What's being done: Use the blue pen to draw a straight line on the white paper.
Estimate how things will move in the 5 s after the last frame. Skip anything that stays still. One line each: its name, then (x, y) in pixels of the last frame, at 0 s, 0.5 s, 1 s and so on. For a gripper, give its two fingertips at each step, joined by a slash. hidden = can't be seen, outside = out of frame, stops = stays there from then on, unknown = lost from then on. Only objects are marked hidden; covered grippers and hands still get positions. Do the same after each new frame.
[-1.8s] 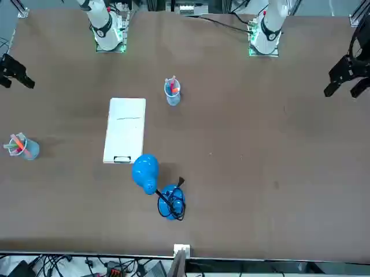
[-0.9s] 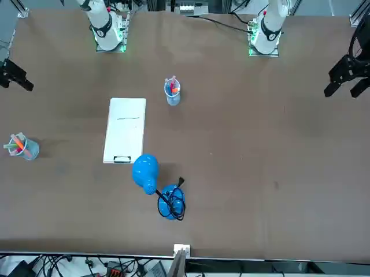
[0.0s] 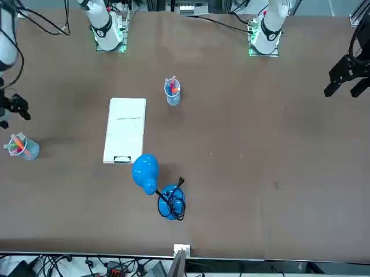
blue pen: (26, 143) (26, 143) (26, 143) (26, 143) (26, 143) (26, 143) (26, 143) (26, 143) (25, 144) (25, 145) (18, 143)
left gripper: (28, 118)/(6, 127) (27, 124)/(7, 136) (29, 133)/(11, 144) (32, 137)/(17, 147) (32, 136)/(18, 145) (31, 136)/(18, 144) (30, 137)/(18, 145) (28, 139)/(18, 146) (26, 141)/(17, 146) (23, 143)/(16, 146) (15, 140)/(11, 143)

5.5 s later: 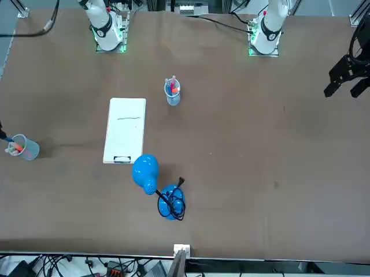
blue pen: (8, 140) (19, 125) (60, 120) (94, 120) hidden hidden hidden hidden hidden hidden hidden
left gripper: (6, 136)/(4, 138) (18, 123)/(16, 126) (62, 119)/(61, 122) (101, 118)/(101, 121) (115, 117)/(114, 119) (119, 124)/(118, 127) (121, 129)/(120, 131) (124, 129)/(123, 131) (129, 127)/(127, 129) (135, 124)/(134, 127) (142, 122)/(140, 124)

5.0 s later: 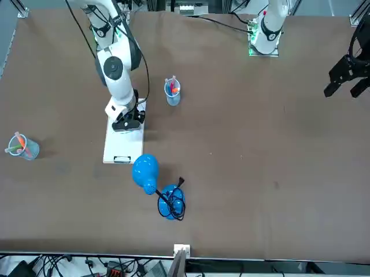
blue pen: hidden hidden hidden hidden (46, 125) (24, 129) (12, 134) (14, 135) (15, 136) (17, 139) (22, 144)
left gripper: (142, 122)/(140, 124) (135, 116)/(134, 119) (122, 113)/(121, 116) (83, 119)/(82, 122) (47, 124)/(46, 128) (23, 127)/(21, 130) (9, 130)/(7, 134) (11, 132)/(9, 135) (12, 133)/(10, 137) (13, 135)/(10, 139) (10, 135)/(2, 141)

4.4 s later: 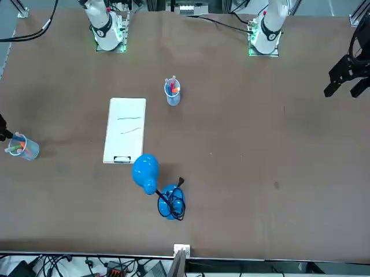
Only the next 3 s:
blue pen: (16, 137) (21, 143) (23, 146) stops
left gripper: (13, 134)/(12, 138) (11, 135)/(4, 141) (9, 132)/(0, 138) (7, 124)/(0, 129) (14, 109)/(0, 113) (30, 92)/(7, 94) (39, 85)/(14, 88)

